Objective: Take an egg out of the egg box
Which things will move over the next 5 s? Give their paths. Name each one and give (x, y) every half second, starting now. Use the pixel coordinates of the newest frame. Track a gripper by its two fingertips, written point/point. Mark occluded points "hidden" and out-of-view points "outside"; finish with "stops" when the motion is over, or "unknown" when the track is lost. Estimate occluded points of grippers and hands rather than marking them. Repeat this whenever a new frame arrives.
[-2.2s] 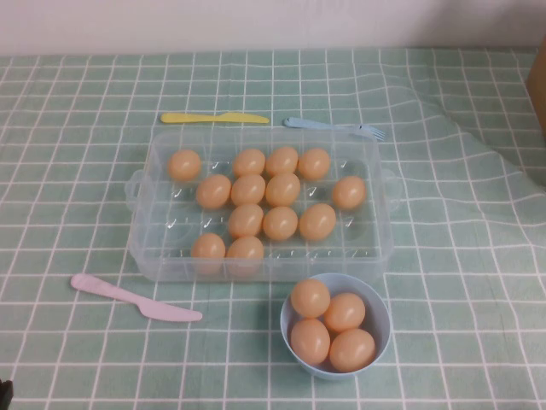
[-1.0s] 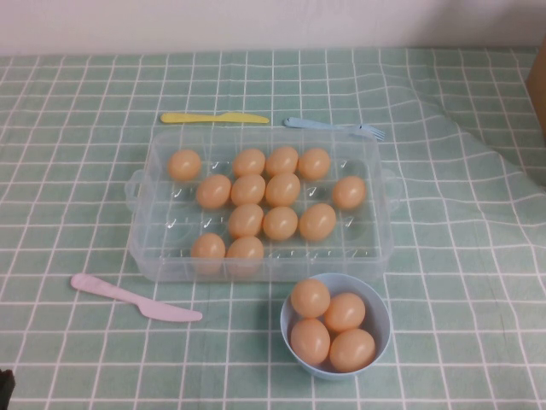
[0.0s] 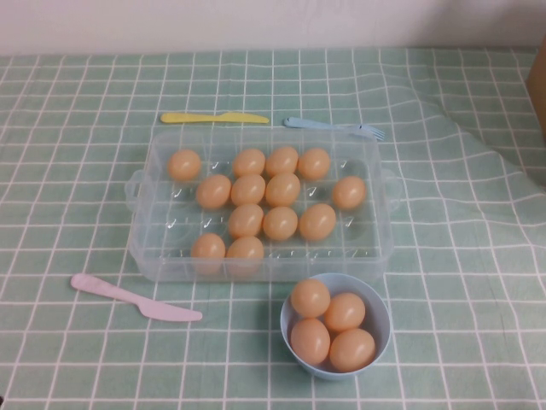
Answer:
robot's left gripper: outside (58, 219)/(58, 219) (166, 158)/(166, 158) (189, 143)/(189, 143) (173, 153)/(189, 161) (171, 151)/(195, 166) (173, 151)/(196, 166) (171, 146)/(195, 161) (173, 155)/(195, 170) (175, 156)/(194, 168) (170, 145)/(189, 157)

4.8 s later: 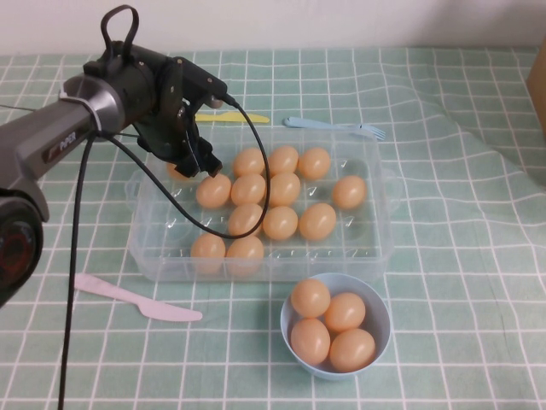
brown egg: (183, 164) (193, 143) (298, 192) (353, 275) (356, 303) (364, 301) (368, 309) stops
robot's left gripper: (174, 156)/(193, 168) (185, 131)/(206, 146) (285, 178)/(305, 200) (346, 255)/(344, 285) (355, 286)/(348, 313) (362, 283)/(357, 311) (365, 269)/(358, 315) (342, 192)/(345, 203) (198, 191)/(198, 192) (174, 226)/(174, 226) (86, 214)/(86, 214)

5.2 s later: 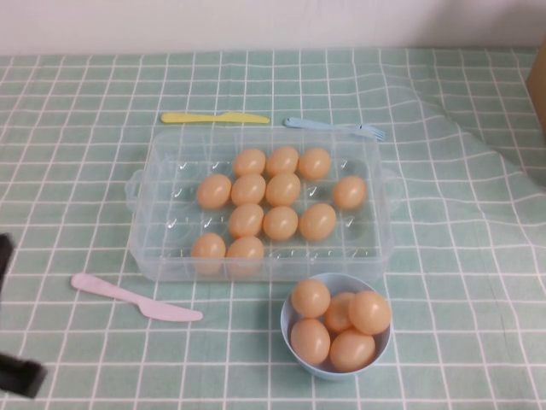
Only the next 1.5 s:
robot's left gripper: (6, 239)/(6, 239) outside outside outside

